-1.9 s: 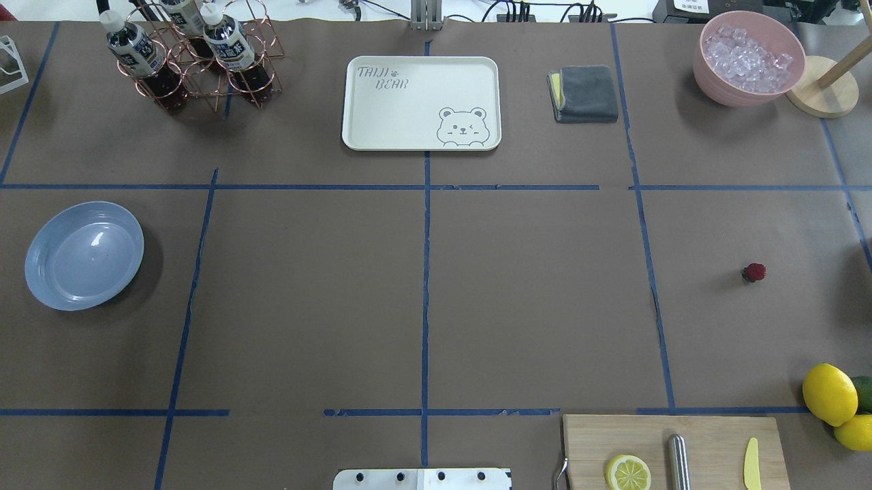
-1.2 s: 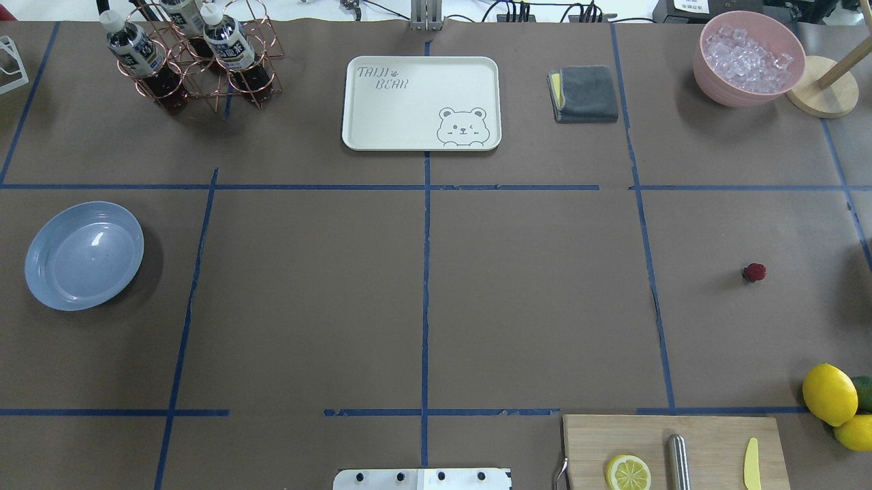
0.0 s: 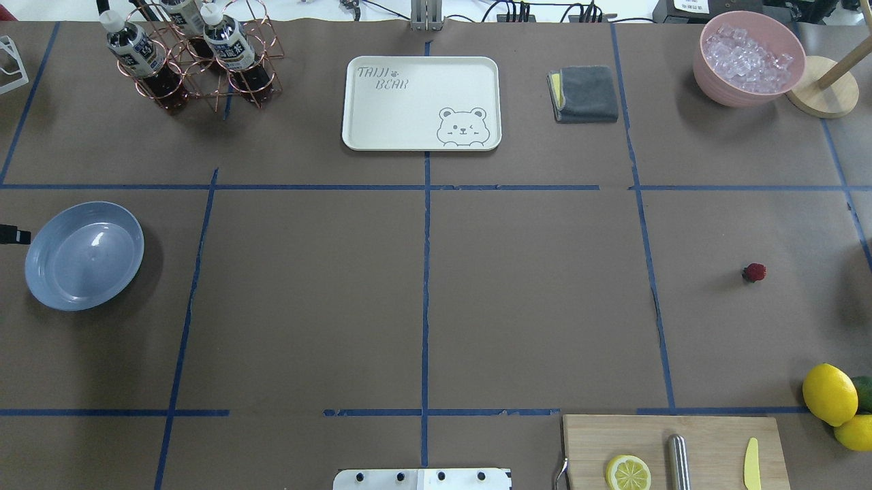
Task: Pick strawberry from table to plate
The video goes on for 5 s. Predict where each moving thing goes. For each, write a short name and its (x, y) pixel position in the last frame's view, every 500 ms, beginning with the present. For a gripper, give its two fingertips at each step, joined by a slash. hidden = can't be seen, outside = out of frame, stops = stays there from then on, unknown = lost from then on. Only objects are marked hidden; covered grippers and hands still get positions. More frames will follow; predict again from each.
blue plate: (84, 256) (84, 256) (84, 256) (88, 257) (100, 233) (153, 160) (303, 185) (423, 269) (436, 294) stops
robot's left gripper: outside/(26, 237) (3, 241)/(44, 242) (19, 248)/(51, 250) (36, 251)/(45, 252) (46, 244)/(48, 244) (88, 157)/(90, 156) (228, 188)/(231, 187) (365, 290)/(367, 288) (382, 316)/(385, 315) (380, 315)/(382, 314) (365, 298)/(382, 288)
robot's right gripper: outside outside outside outside outside outside outside outside (848, 146)/outside (807, 163)/(863, 170) (795, 178)/(850, 184)

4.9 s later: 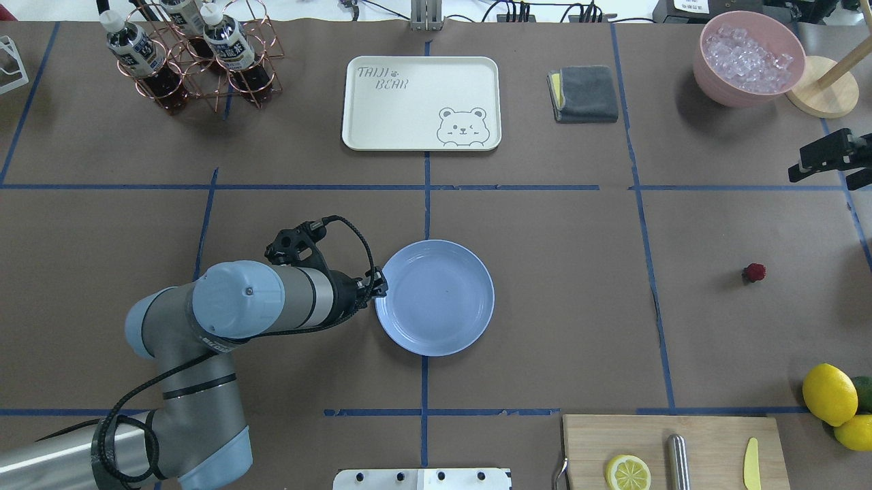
red strawberry: (753, 272) (753, 272) (753, 272) (753, 272) (753, 272) (753, 272) (752, 271) (747, 262) (697, 256) (594, 252) (491, 248)
robot's left gripper: (370, 300)/(380, 295) (332, 269)/(374, 246) (299, 236)/(347, 218) (281, 223)/(331, 207) (278, 223)/(328, 207) (278, 223)/(328, 207) (278, 223)/(328, 208) (278, 223)/(328, 208) (265, 213)/(316, 201) (202, 184)/(255, 181) (122, 171)/(175, 177)
robot's right gripper: (797, 174)/(851, 181) (772, 202)/(826, 206) (766, 243)/(818, 244) (749, 258)/(799, 257) (737, 260)/(782, 258) (739, 268)/(775, 266) (742, 269)/(772, 267) (748, 266)/(765, 265) (715, 230)/(731, 229) (591, 192)/(609, 195) (464, 245)/(482, 248)

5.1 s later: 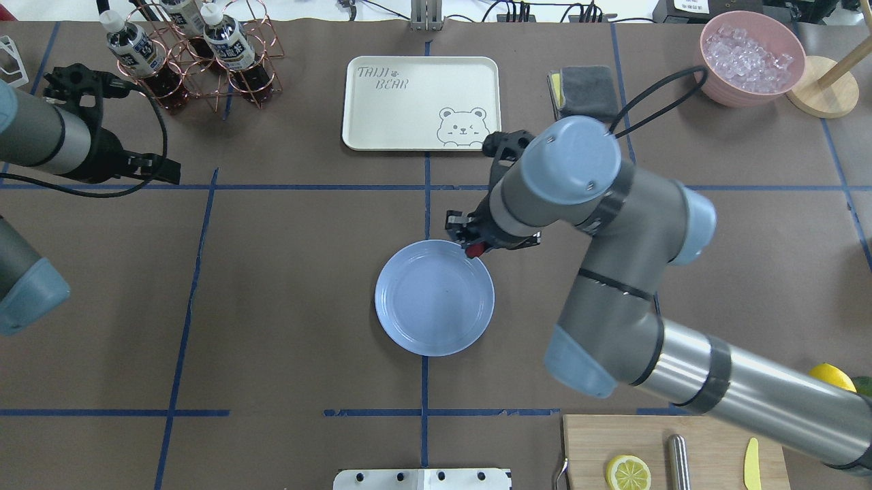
red strawberry: (474, 248) (428, 281) (431, 287) stops
robot's left gripper: (108, 171)/(162, 178) (38, 160)/(94, 175) (30, 159)/(84, 174) (26, 157)/(81, 172) outside/(28, 161) outside outside outside outside outside outside
robot's right gripper: (453, 253)/(471, 255) (422, 278)/(439, 279) (426, 285)/(443, 286) (410, 277)/(458, 281) (475, 214)/(533, 214) (663, 150)/(724, 140) (845, 170)/outside outside outside outside outside

